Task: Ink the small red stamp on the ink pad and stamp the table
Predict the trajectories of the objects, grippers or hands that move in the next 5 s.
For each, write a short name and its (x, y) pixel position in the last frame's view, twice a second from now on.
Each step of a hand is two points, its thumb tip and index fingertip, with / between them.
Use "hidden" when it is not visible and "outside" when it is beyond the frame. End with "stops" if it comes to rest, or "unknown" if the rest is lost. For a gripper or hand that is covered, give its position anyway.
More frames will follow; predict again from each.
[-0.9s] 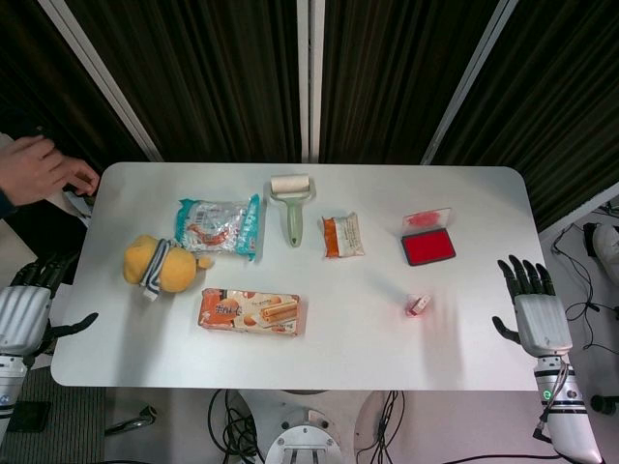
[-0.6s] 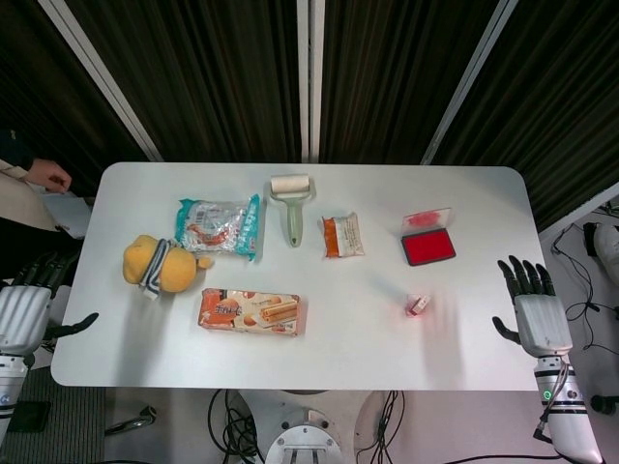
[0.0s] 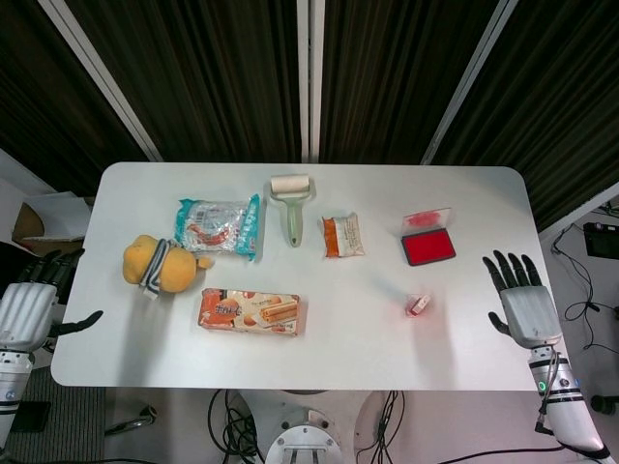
small red stamp: (418, 305) (418, 305) (418, 305) (418, 305) (418, 305) (418, 305) (418, 305) (418, 306) (418, 306) (421, 281) (443, 246)
right robot hand: (489, 313)/(484, 258) (448, 296)/(424, 273) (430, 303)/(406, 282) (427, 309)/(406, 290) (425, 309)/(407, 292) (423, 309)/(406, 293) (421, 310)/(405, 295) (421, 311)/(405, 296) (421, 312)/(405, 297) (424, 288)/(413, 272) (442, 252)/(432, 235)

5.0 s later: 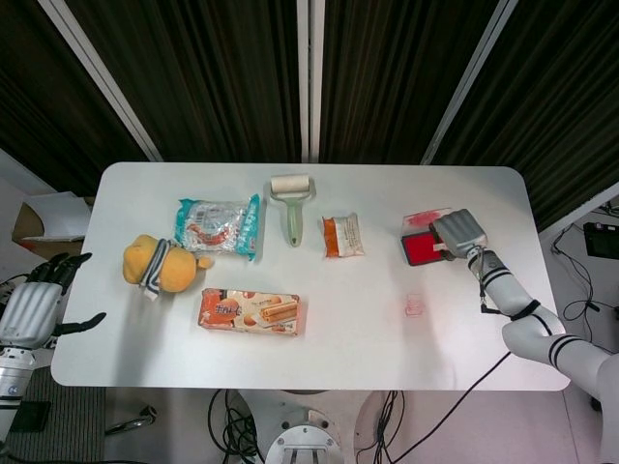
small red stamp: (443, 246) (431, 244) (432, 245) (430, 245) (428, 257) (432, 289) (428, 311) (422, 314) stops
right robot hand: (442, 252)/(432, 235) (431, 250)/(421, 234) (432, 252)/(421, 235) (430, 252)/(419, 235) (428, 264)/(418, 246) (433, 295)/(423, 279) (429, 317)/(419, 301) (421, 320)/(410, 304) (423, 321)/(407, 304) (451, 311)/(435, 272) (474, 303)/(457, 246)

